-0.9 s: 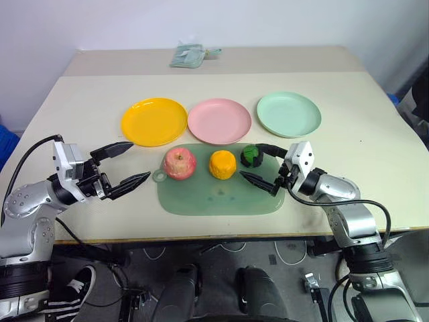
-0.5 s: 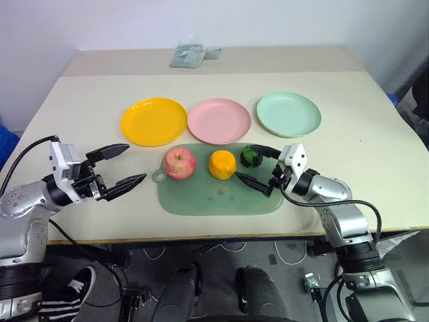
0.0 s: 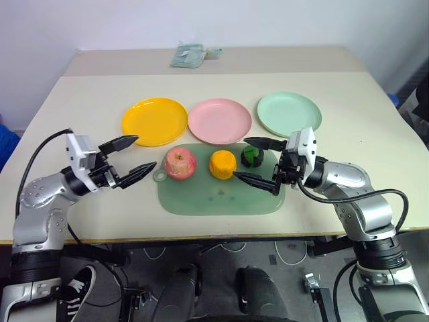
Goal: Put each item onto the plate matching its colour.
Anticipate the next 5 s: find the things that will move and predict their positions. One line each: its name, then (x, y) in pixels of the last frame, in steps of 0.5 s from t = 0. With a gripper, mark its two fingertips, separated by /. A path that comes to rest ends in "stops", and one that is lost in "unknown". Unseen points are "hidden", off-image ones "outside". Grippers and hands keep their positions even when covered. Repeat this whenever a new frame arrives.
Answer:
red apple: (180, 163) (180, 163) (184, 158) (203, 118) (209, 118) stops
yellow-orange fruit: (223, 164) (223, 164) (223, 164) (223, 164) (223, 164) (226, 164) (227, 164) (209, 137) (166, 116) (144, 119) (147, 122)
left gripper: (139, 137)/(157, 162) (167, 144)/(183, 167) (178, 142)/(193, 162) (195, 107)/(215, 119) (204, 99)/(226, 111) (215, 128)/(224, 149) (225, 141)/(233, 166) (203, 121)/(217, 140) (155, 107)/(175, 114) (139, 112)/(161, 120) (164, 131)/(175, 156)
right gripper: (243, 140)/(233, 172) (242, 150)/(233, 183) (241, 152)/(233, 185) (263, 115)/(241, 138) (269, 104)/(243, 126) (253, 116)/(232, 143) (248, 137)/(233, 168) (253, 132)/(236, 161) (254, 119)/(233, 145) (253, 119)/(233, 143) (254, 135)/(236, 157)

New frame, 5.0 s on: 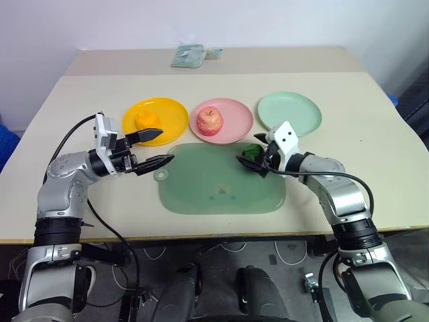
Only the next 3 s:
dark mangosteen with green top: (252, 156) (255, 151) (257, 146) (277, 127) (295, 116) stops
left gripper: (164, 131)/(175, 156) (166, 133)/(177, 158) (168, 135)/(179, 160) (167, 129)/(181, 153) (164, 124)/(182, 145) (162, 138)/(178, 161) (162, 148)/(176, 172)
right gripper: (254, 135)/(236, 157) (257, 134)/(240, 152) (261, 133)/(244, 148) (281, 116)/(265, 127) (301, 83)/(277, 94) (278, 117)/(262, 141) (262, 146)/(253, 178)

